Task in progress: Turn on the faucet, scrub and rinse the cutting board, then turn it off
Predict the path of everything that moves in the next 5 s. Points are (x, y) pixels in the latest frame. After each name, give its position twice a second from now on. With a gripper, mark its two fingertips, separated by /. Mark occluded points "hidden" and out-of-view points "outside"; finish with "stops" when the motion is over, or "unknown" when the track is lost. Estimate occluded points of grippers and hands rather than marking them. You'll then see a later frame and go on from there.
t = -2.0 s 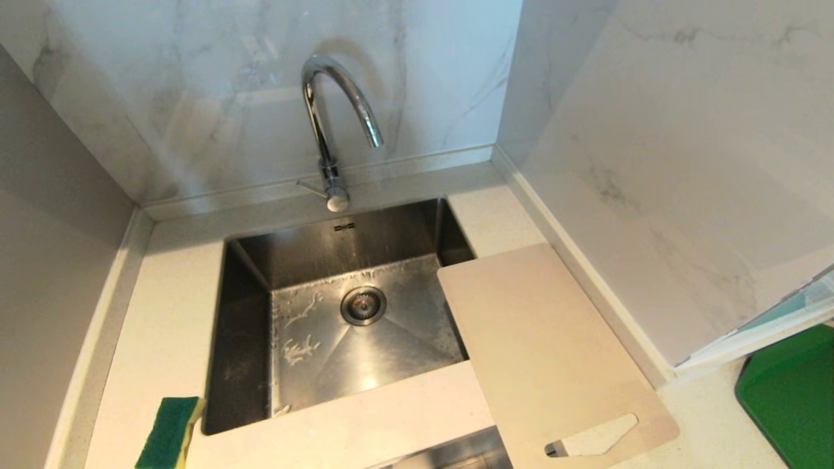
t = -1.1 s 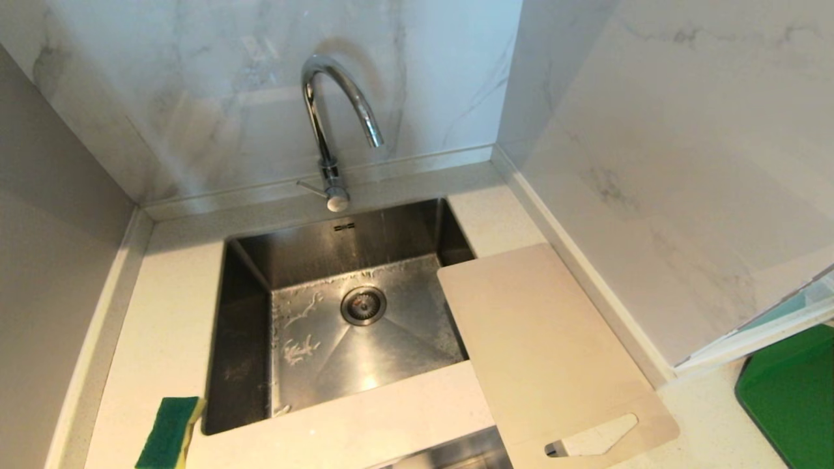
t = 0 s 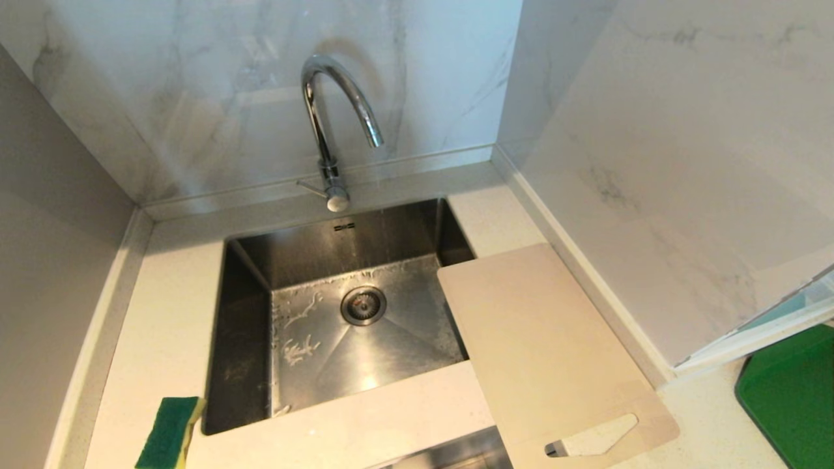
robot's left gripper: outside outside outside (120, 157)/(122, 157) (194, 154)/(196, 154) (243, 165)/(244, 165) (253, 191)/(283, 187) (256, 208)/(303, 197) (262, 195)/(313, 177) (257, 183)/(310, 168) (258, 195)/(311, 182)

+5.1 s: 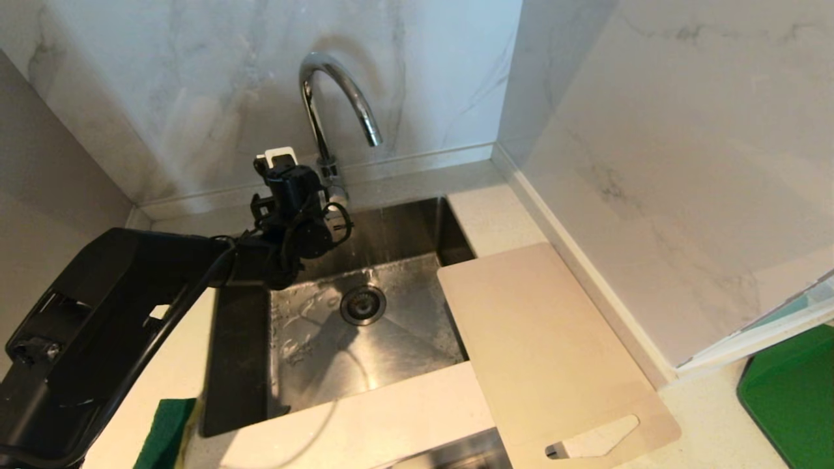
robot's left gripper: (256, 198)/(309, 185) (240, 211)/(293, 199) (236, 221)/(289, 212) (241, 229)/(294, 221) (239, 222)/(292, 214) (240, 194)/(297, 184) (221, 160)/(284, 150) (192, 134)/(267, 132) (178, 170)/(255, 168) (128, 243)/(190, 235) (119, 341)/(121, 340)

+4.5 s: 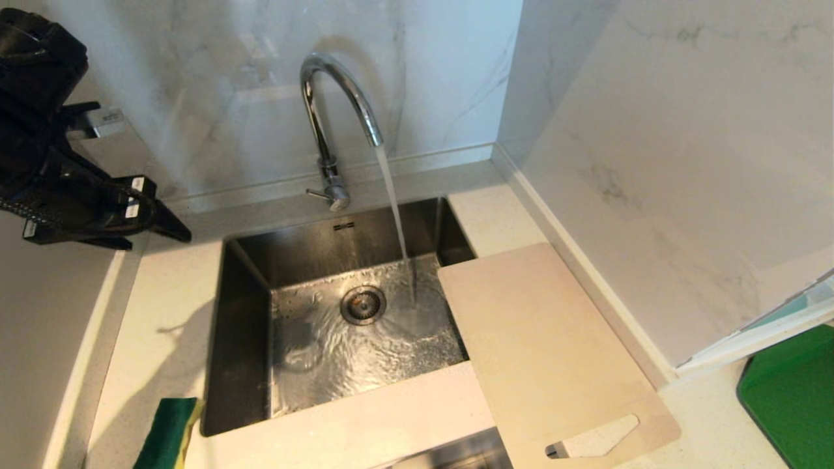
green and yellow sponge: (171, 435) (171, 435) (171, 435) (171, 435) (171, 435) (170, 435) (169, 436) (166, 436) (135, 428) (105, 420) (82, 414)
robot's left gripper: (127, 249)/(186, 241) (117, 347)/(118, 346) (104, 423)/(106, 423) (102, 440)/(131, 438) (113, 433)/(174, 429) (123, 437)/(193, 432) (130, 440)/(200, 435) (150, 443)/(178, 441) (163, 432)/(166, 432) (136, 408)/(139, 407) (63, 423)/(66, 422)

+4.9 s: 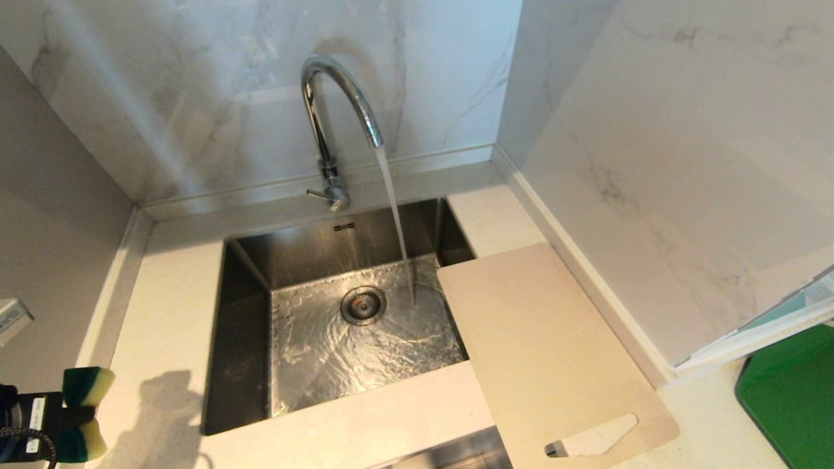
robot's left gripper: (82, 419)/(85, 419) (15, 423)/(18, 422) outside outside outside outside stops
robot's right gripper: outside outside outside outside outside outside outside outside outside (775, 387)/(776, 386) (777, 401)/(778, 400)

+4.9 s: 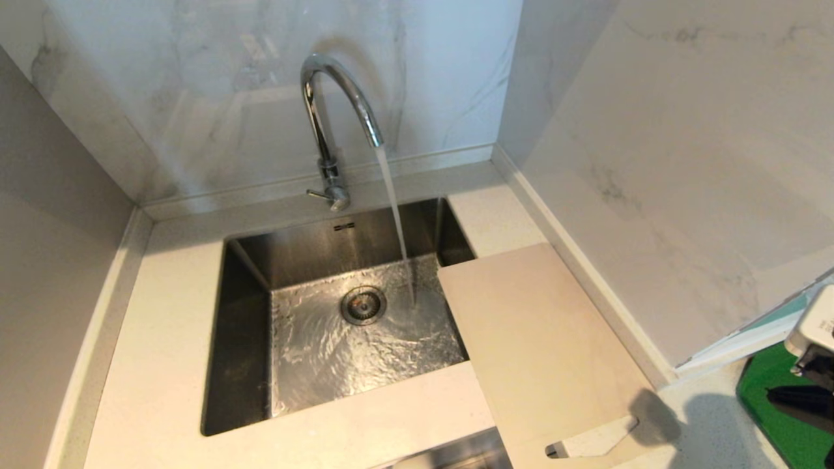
robot's right gripper: (779, 406)/(780, 405) (740, 397)/(740, 396) (720, 402)/(721, 400) (717, 404)/(717, 403) (708, 406)/(708, 405) (687, 397)/(687, 396) (651, 415)/(651, 388) (620, 458)/(619, 389) outside/(603, 405) outside/(579, 426) outside/(584, 449)

